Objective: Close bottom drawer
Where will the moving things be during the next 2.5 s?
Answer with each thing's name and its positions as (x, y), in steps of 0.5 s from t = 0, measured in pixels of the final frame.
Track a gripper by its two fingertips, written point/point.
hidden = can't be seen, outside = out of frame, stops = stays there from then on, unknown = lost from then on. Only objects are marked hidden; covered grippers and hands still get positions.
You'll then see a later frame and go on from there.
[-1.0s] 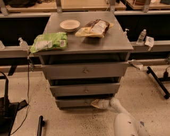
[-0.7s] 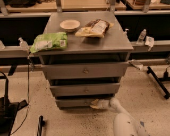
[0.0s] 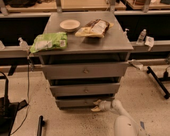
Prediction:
robot gripper: (93, 103)/(91, 110) (93, 103)/(91, 109) (93, 103)/(92, 105) (97, 107)/(97, 108) (102, 109)/(102, 110) (110, 108)/(110, 110)

